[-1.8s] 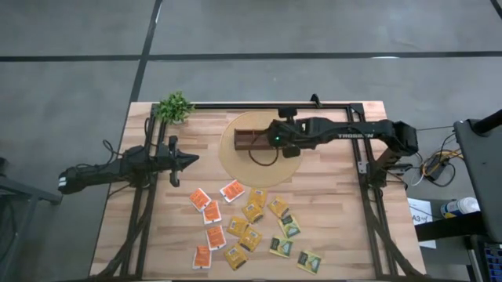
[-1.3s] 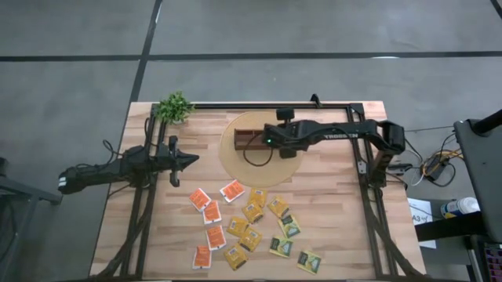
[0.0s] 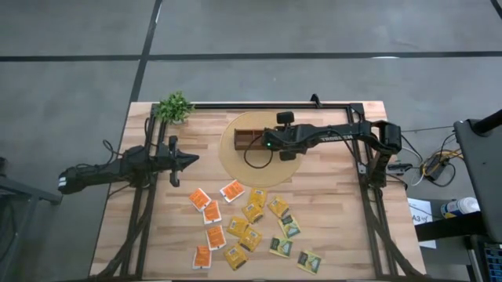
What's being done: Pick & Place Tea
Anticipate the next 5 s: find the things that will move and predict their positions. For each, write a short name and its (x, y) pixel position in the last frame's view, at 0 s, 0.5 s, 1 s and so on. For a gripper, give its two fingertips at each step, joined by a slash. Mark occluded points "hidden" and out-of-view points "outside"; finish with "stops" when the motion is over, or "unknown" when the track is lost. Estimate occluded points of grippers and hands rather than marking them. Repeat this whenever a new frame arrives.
robot's right gripper: (282, 132)/(282, 131) (283, 134)/(283, 129) (285, 134)/(285, 128) (292, 164)/(291, 158) (300, 201)/(297, 195) (292, 219)/(289, 214) (291, 223)/(288, 218) (288, 222)/(284, 216) (288, 221)/(285, 216) (287, 218)/(287, 218) (285, 181)/(285, 181)

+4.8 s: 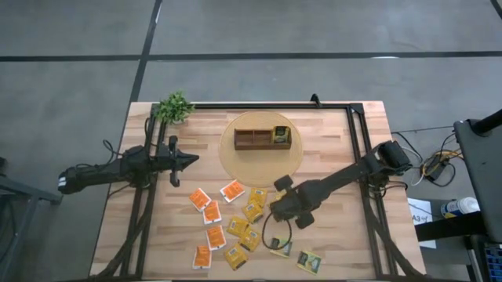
robot's right gripper: (286, 201)/(286, 201) (285, 150)/(285, 150) (283, 126)/(283, 126) (281, 127)/(281, 127) (283, 126)/(283, 126) (285, 128)/(285, 128) (284, 130)/(284, 128) (283, 131)/(283, 126) (283, 169)/(281, 163) (296, 219)/(292, 214) (308, 246)/(303, 243)

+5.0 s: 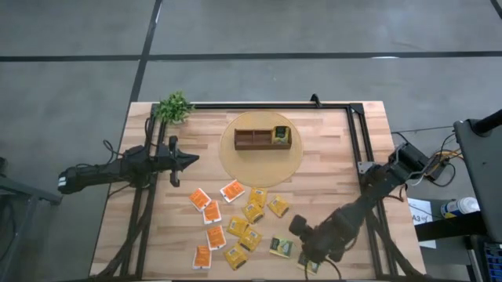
robot's right gripper: (308, 246)/(303, 243) (314, 260)/(308, 257) (304, 244)/(299, 240) (308, 256)/(302, 253) (302, 262)/(297, 259) (302, 260)/(298, 258) (297, 250)/(297, 250) (284, 193)/(284, 193) (284, 141)/(284, 141) (277, 124)/(277, 124) (282, 122)/(282, 122)

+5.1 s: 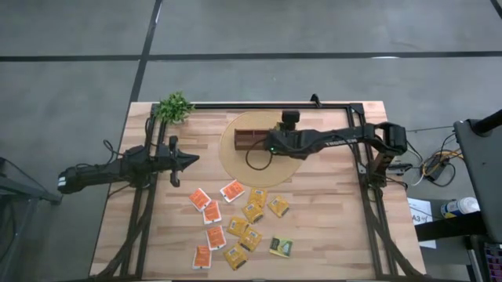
robot's right gripper: (283, 124)/(283, 124) (283, 128)/(283, 128) (281, 131)/(281, 131) (282, 129)/(282, 127) (281, 129)/(281, 126) (283, 126)/(283, 124) (284, 122)/(285, 119) (285, 141)/(285, 138) (286, 145)/(286, 140) (287, 146)/(288, 138) (283, 143)/(284, 135)

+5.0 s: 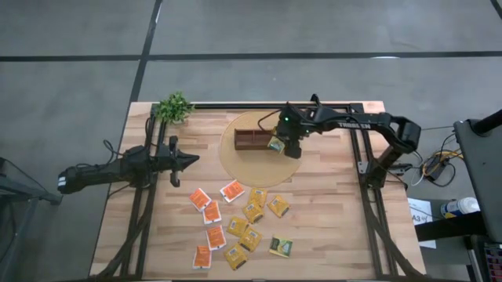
green tea bag: (278, 143) (277, 143) (273, 151) stops
robot's right gripper: (283, 143)/(284, 135) (284, 142)/(285, 135) (284, 144)/(285, 137) (280, 148)/(280, 141) (277, 149)/(277, 143) (276, 149)/(275, 145) (277, 151)/(277, 145) (272, 165)/(274, 158) (275, 163)/(279, 157) stops

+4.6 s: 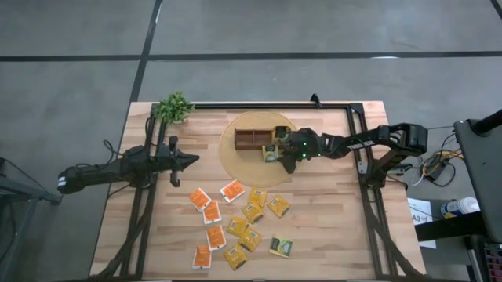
robot's left gripper: (200, 159)/(200, 159) (200, 159)/(200, 159) (200, 159)/(200, 159) (200, 159)/(200, 159) (199, 156)/(199, 156) (190, 146)/(190, 146) (194, 132)/(193, 138) (231, 138)/(235, 149) (247, 147)/(252, 157) (256, 152)/(262, 160) (258, 152)/(265, 158)
robot's right gripper: (276, 159)/(280, 154) (276, 161)/(280, 156) (274, 161)/(277, 155) (280, 154)/(284, 149) (289, 141)/(293, 136) (290, 143)/(294, 138) (290, 144)/(294, 139) (290, 146)/(293, 140) (293, 144)/(296, 137) stops

